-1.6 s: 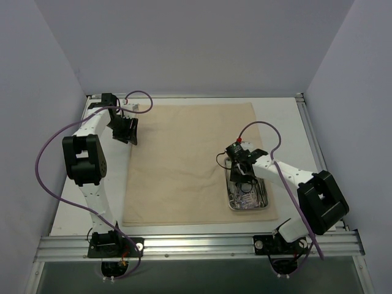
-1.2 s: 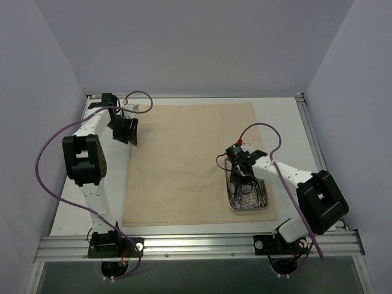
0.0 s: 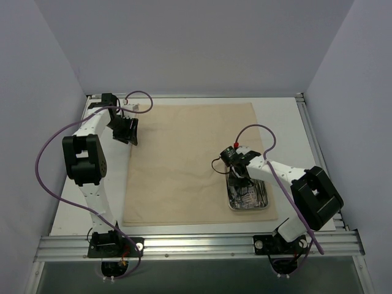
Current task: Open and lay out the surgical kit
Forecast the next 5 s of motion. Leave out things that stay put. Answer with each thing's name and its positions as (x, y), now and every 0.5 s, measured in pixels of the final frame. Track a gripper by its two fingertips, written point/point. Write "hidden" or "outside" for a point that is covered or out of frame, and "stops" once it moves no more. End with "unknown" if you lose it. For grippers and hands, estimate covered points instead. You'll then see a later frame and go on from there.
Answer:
slim steel scissors: (236, 190) (234, 176) (223, 154) (175, 143) (160, 145) stops
robot's left gripper: (129, 143)/(137, 144) (129, 143)/(137, 144) (129, 143)/(137, 144) (125, 139)/(133, 140) (125, 140)/(133, 141) (125, 140)/(133, 141) (127, 140)/(135, 141) (142, 144)/(149, 146) (141, 146)/(149, 148) stops
robot's right gripper: (235, 186)/(238, 186) (237, 183)/(240, 184) (223, 146)/(226, 146) (168, 138)/(171, 138) (157, 144)/(160, 144) (156, 143)/(160, 144) (163, 130)/(170, 131) (236, 165)/(240, 166) (237, 186)/(241, 187) (234, 188)/(238, 189) (234, 191)/(238, 191)

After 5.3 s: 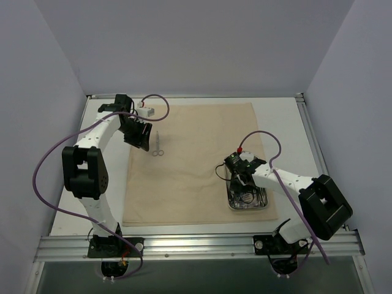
pointed steel scissors: (237, 191) (237, 191) (237, 191) (237, 191) (237, 191) (237, 189) (239, 182) (219, 157) (194, 148) (175, 150) (173, 148)
robot's right gripper: (234, 190)/(237, 191) (237, 186)/(240, 187) (239, 175)/(241, 175) (237, 179)/(243, 180) (234, 184)/(239, 184) (236, 183)/(239, 184) (238, 179)/(241, 180) (228, 147)/(230, 148) (182, 133)/(184, 133) (170, 142)/(173, 142) (168, 141)/(171, 141)

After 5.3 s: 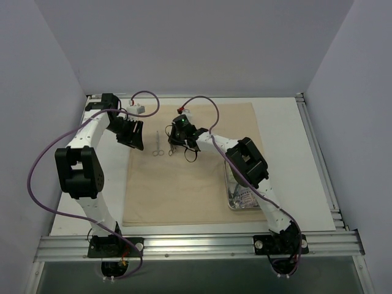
robot's right gripper: (169, 140)/(171, 140) (169, 138)/(172, 139) (179, 138)/(181, 139) (178, 144)/(179, 145) (177, 147)/(178, 147) (175, 148)/(177, 148) (174, 149)/(176, 149) (173, 150)/(174, 150) (177, 149)/(179, 149) (211, 154)/(218, 155) (238, 186)/(242, 187)

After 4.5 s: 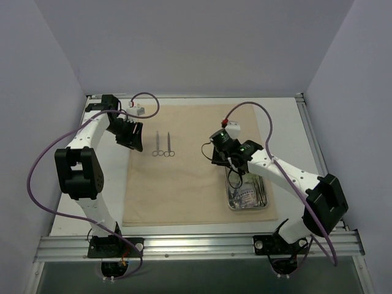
steel ring-handled forceps: (239, 195) (239, 195) (239, 195) (240, 194) (241, 190) (241, 186) (220, 168) (190, 146) (185, 144) stops
robot's left gripper: (135, 148)/(142, 150) (135, 148)/(142, 150) (135, 148)/(142, 150) (135, 148)/(142, 150) (136, 148)/(143, 150) (147, 142)/(153, 144) (151, 140)/(157, 142) (147, 150)/(153, 152) (144, 148)/(151, 150) stops
robot's right gripper: (216, 159)/(222, 160) (238, 187)/(242, 188) (239, 192)/(242, 193) (240, 192)/(242, 193) (243, 187)/(245, 188) (243, 185)/(245, 185) (217, 148)/(219, 148) (187, 143)/(188, 143) (183, 142)/(185, 142) stops

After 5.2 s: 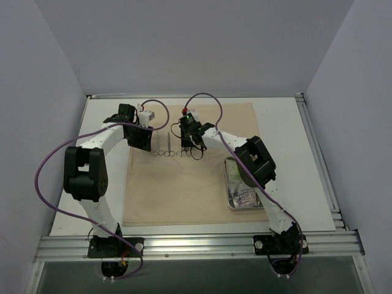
short steel scissors: (234, 197) (234, 197) (234, 197) (234, 197) (234, 197) (234, 197) (234, 197) (237, 195) (240, 194) (240, 190) (231, 170)
robot's left gripper: (144, 148)/(151, 150) (143, 148)/(150, 150) (143, 148)/(150, 150) (143, 147)/(150, 150) (142, 147)/(149, 149) (142, 148)/(149, 150) (157, 153)/(163, 157) stops
robot's right gripper: (183, 145)/(186, 145) (184, 145)/(187, 145) (186, 143)/(190, 143) (194, 138)/(197, 138) (230, 176)/(234, 177) (233, 187)/(239, 188) (235, 188)/(240, 190) (235, 186)/(238, 187) (239, 189)/(242, 190) (239, 186)/(241, 187) (233, 174)/(236, 174)

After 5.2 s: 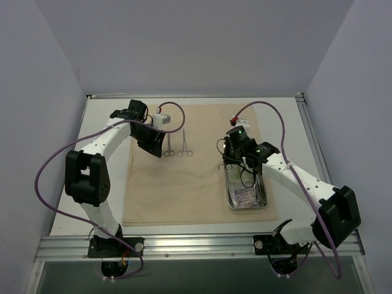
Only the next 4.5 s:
short steel scissors: (227, 160) (204, 147) (202, 145) (198, 145) stops
robot's left gripper: (155, 153)/(161, 156) (152, 152)/(158, 155) (150, 152)/(156, 155) (150, 152)/(156, 156) (150, 152)/(156, 156) (150, 153)/(156, 156) (150, 152)/(156, 155) (151, 153)/(157, 156) (171, 163)/(175, 167) (174, 164)/(178, 168)
robot's right gripper: (224, 157)/(227, 158) (200, 145)/(202, 144) (199, 143)/(201, 143) (196, 144)/(199, 144) (195, 143)/(200, 144) (202, 136)/(208, 136) (242, 163)/(247, 164) (253, 183)/(258, 184) stops

